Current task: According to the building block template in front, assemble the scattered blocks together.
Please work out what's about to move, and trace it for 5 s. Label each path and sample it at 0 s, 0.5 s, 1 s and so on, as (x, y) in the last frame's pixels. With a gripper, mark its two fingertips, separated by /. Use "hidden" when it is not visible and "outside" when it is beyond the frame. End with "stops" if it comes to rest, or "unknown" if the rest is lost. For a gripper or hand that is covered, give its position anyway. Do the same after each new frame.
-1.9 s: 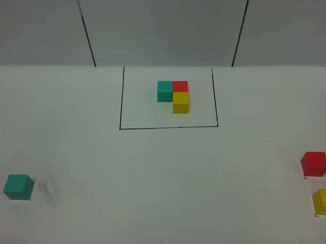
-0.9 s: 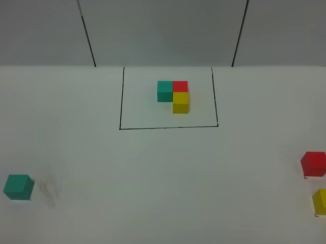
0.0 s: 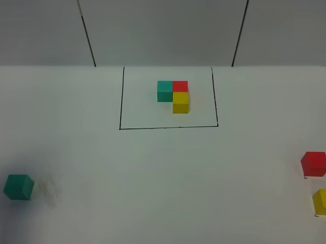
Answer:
green cube: (19, 187) (19, 187) (19, 187) (19, 187) (18, 186) (16, 184) (76, 157) (144, 163) (152, 167) (151, 169) (151, 170)
left gripper: outside (5, 175)/(0, 175) (20, 178)/(0, 178) (30, 183)/(1, 183) (30, 185)/(2, 185) (27, 186)/(3, 186) (86, 161)/(66, 158) (152, 171)/(135, 166) (159, 174)/(143, 170) (159, 175)/(142, 172) (159, 177)/(141, 174)

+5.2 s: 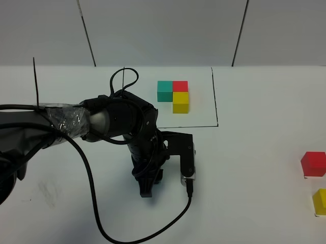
left gripper: (159, 177)/(141, 174) (161, 175)/(140, 176) (103, 110)/(76, 116) outside outside outside outside outside outside outside outside

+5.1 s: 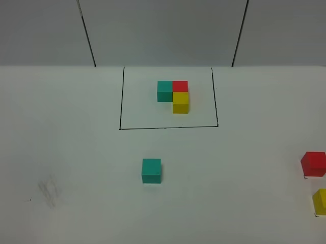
red cube: (314, 164) (314, 164) (314, 164) (314, 164) (314, 164) (314, 164) (317, 161) (311, 155) (247, 157) (208, 155) (190, 157)
right gripper: outside outside outside (305, 138)/(325, 139) (297, 153)/(325, 154) (295, 162)/(325, 162) (298, 167)/(325, 166) (303, 162)/(313, 153) (245, 169)/(249, 151) (207, 166)/(209, 148) (190, 169)/(191, 150)

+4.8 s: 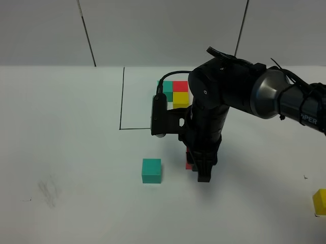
red cube: (196, 158) (182, 157) (176, 162) (172, 164) (169, 170) (169, 173) (169, 172) (172, 172) (175, 171) stops
right gripper: (196, 169)/(197, 150) (182, 169)/(183, 150) (177, 173)/(177, 155) (173, 175)/(173, 157) (170, 180)/(170, 163) (170, 184)/(170, 165) (170, 184)/(170, 165) (173, 183)/(172, 165) (182, 176)/(179, 158) (193, 161)/(185, 146) (203, 147)/(192, 134)

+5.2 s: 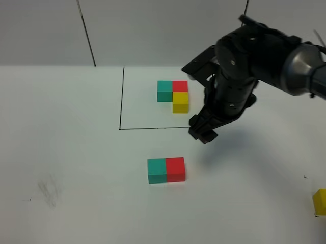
yellow cube: (324, 202) (324, 202) (324, 202) (324, 202) (324, 202) (324, 201) (319, 198) (294, 196) (233, 195) (197, 196) (184, 194)
right gripper: (207, 142)/(194, 130) (279, 167)/(296, 163) (304, 184)/(325, 184) (309, 195)/(325, 195) (304, 203)/(325, 203) (306, 207)/(325, 206) (308, 204)/(323, 202) (282, 202)/(306, 201) (222, 200)/(245, 199) (185, 200)/(209, 200) (171, 199)/(196, 198)

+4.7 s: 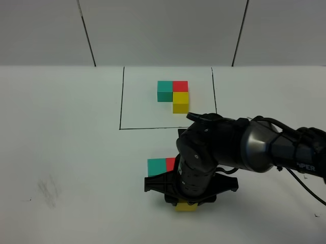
yellow cube: (186, 198) (181, 191) (177, 185) (175, 184) (176, 185) (178, 183) (180, 181) (179, 180) (178, 181) stops
right gripper: (174, 203)/(199, 203) (169, 196)/(194, 195) (166, 192)/(190, 189) (164, 191)/(188, 188) (164, 192)/(188, 189) (166, 190)/(190, 188) (168, 188)/(192, 185) (168, 187)/(192, 184) (167, 188)/(190, 185) stops

